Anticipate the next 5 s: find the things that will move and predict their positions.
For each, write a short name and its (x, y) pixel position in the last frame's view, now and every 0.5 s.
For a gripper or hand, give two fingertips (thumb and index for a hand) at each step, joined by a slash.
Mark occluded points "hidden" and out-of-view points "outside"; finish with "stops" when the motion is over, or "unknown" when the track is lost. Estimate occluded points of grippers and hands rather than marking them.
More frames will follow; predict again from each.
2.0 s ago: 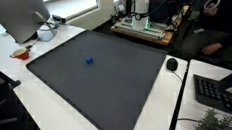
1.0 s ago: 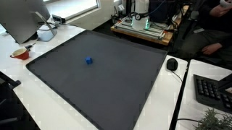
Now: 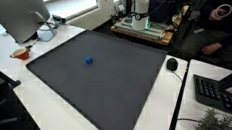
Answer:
white VR controller: (223, 12) (224, 6) (224, 6) (224, 13) (226, 12) (223, 8) (220, 11) (216, 14) (212, 17) (218, 17) (224, 18)
human hand on the right: (217, 10)/(220, 18) (220, 6)/(223, 13) (221, 7)/(226, 12) (219, 11)/(220, 19) (223, 9)/(227, 17) (218, 10)/(223, 16) (215, 12)/(217, 18) (212, 13)/(211, 19) (210, 15)/(206, 21) (215, 16)/(214, 22) (221, 17)/(221, 23)
gripper: outside outside (106, 5)/(117, 0) (105, 10)/(114, 3) (108, 13)/(115, 5) (111, 18)/(114, 9) (111, 19)/(113, 10) (109, 26)/(108, 17) (102, 26)/(98, 19) (102, 26)/(98, 19) (101, 28)/(97, 21)

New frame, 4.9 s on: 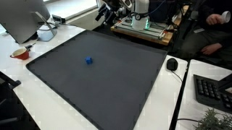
white VR controller: (223, 18) (226, 22) (225, 23) (224, 24) (221, 24) (227, 11) (227, 14) (220, 19) (212, 20) (209, 20) (218, 21)
human hand on the right: (220, 16)/(221, 22) (222, 20)/(223, 25) (220, 21)/(221, 26) (220, 22)/(221, 27) (218, 21)/(219, 27) (224, 9)/(225, 15) (223, 12)/(225, 19) (216, 18)/(218, 25) (207, 19)/(209, 25) (204, 19)/(206, 25) (213, 19)/(214, 25)
gripper: (101, 27)/(97, 20) (105, 37)/(99, 30) (105, 41)/(100, 36) (99, 42)/(95, 36) (102, 45)/(96, 39) (102, 47)/(96, 40) (103, 48)/(97, 41) (104, 55)/(99, 49) (100, 59)/(95, 52) (96, 58)/(91, 51) (91, 58)/(87, 50)

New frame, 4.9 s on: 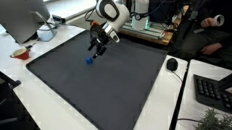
white VR controller: (216, 21) (222, 20) (222, 21) (220, 24) (218, 29) (218, 30) (219, 30) (220, 27) (222, 22) stops
human hand on the right: (212, 19)/(212, 25) (217, 18)/(218, 25) (217, 19)/(217, 26) (215, 21)/(215, 29) (213, 25)/(212, 33) (213, 26)/(212, 35) (214, 26)/(213, 35) (215, 23)/(214, 32) (217, 19)/(216, 27) stops
gripper: (94, 58)/(89, 51) (91, 58)/(88, 51) (100, 61)/(97, 54) (98, 61)/(95, 54) (93, 61)/(91, 53) (91, 63)/(90, 56) (90, 63)/(89, 59) (89, 63)/(89, 60) (91, 64)/(90, 61) (89, 62)/(89, 59) (88, 61)/(88, 58)

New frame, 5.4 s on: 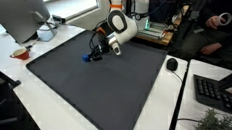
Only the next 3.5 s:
white VR controller: (223, 20) (222, 20) (223, 20) (222, 21) (219, 25) (222, 19) (229, 5) hidden
human hand on the right: (217, 17)/(216, 27) (217, 17)/(215, 28) (217, 17)/(216, 28) (216, 18)/(215, 28) (214, 22)/(212, 31) (217, 16)/(216, 25) (225, 3)/(227, 10) outside
gripper: (88, 61)/(88, 58) (88, 61)/(88, 58) (88, 61)/(88, 58) (88, 61)/(88, 58) (88, 61)/(88, 58) (89, 63)/(89, 60) (94, 64)/(93, 58) (107, 54)/(101, 48)

